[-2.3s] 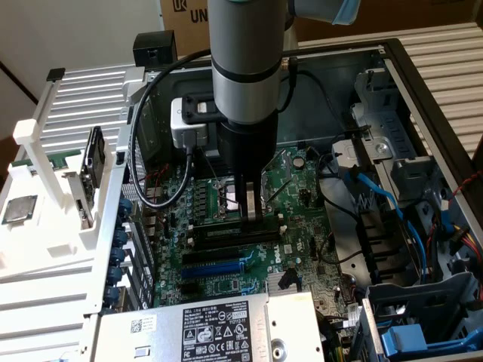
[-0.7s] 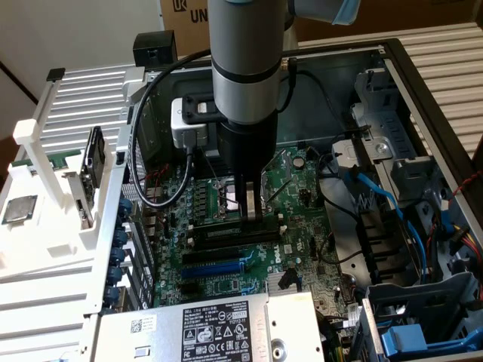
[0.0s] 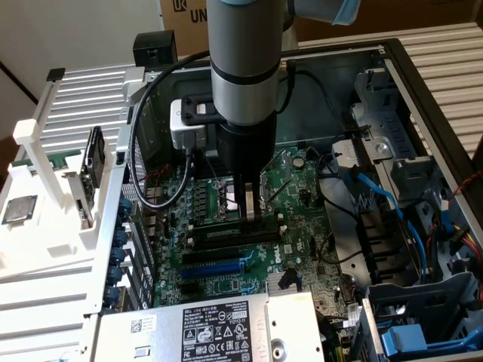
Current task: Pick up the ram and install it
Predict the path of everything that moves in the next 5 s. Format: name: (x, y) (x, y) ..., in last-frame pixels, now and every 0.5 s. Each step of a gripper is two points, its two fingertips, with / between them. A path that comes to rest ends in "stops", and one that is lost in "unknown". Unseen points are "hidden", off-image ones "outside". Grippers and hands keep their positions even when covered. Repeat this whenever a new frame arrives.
black robot gripper: (251, 230)/(251, 225) (251, 231)/(251, 227) (251, 232)/(251, 228) (251, 232)/(251, 228) (251, 232)/(251, 228) (251, 233)/(250, 226) (251, 234)/(250, 222) (249, 230)/(248, 217) (247, 226)/(246, 213) (247, 223)/(245, 210) (247, 222)/(245, 209)

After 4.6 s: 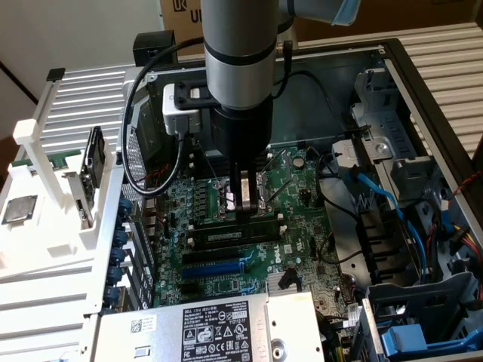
black robot gripper: (247, 222)/(245, 209) (247, 222)/(245, 209) (246, 222)/(245, 209) (246, 220)/(245, 210) (245, 219)/(244, 211) (244, 219)/(243, 214) (242, 220)/(241, 216) (242, 221)/(241, 217) (241, 223)/(241, 219) stops

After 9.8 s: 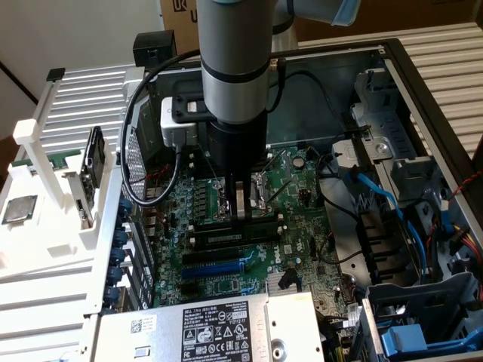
black robot gripper: (241, 228)/(241, 224) (241, 228)/(240, 224) (241, 227)/(240, 223) (240, 225)/(239, 221) (240, 222)/(239, 218) (239, 219)/(238, 216) (237, 219)/(236, 216) (235, 219)/(234, 216) (233, 219)/(232, 216) (226, 220)/(225, 216) (224, 221)/(223, 217)

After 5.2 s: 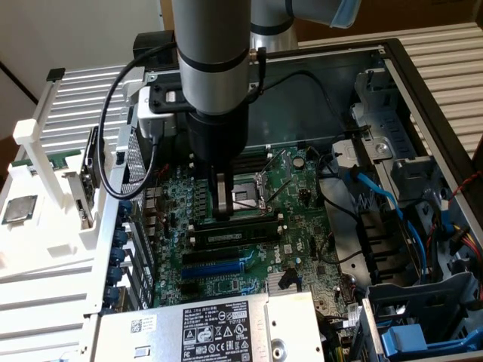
black robot gripper: (223, 221)/(223, 217) (221, 222)/(220, 218) (219, 223)/(218, 219) (218, 227)/(218, 223) (218, 229)/(217, 225) stops

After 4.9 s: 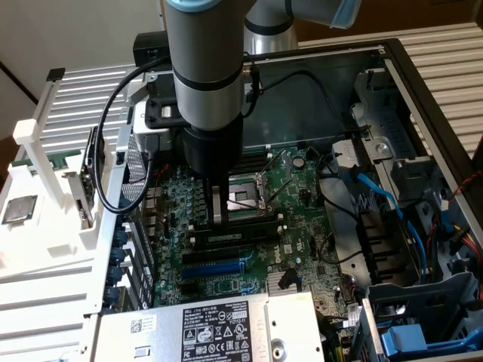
black robot gripper: (218, 231)/(217, 227) (218, 231)/(217, 228) (218, 232)/(217, 228) (218, 232)/(217, 228) (217, 226)/(217, 222) (217, 221)/(216, 217) (218, 221)/(218, 217) (224, 220)/(223, 216) stops

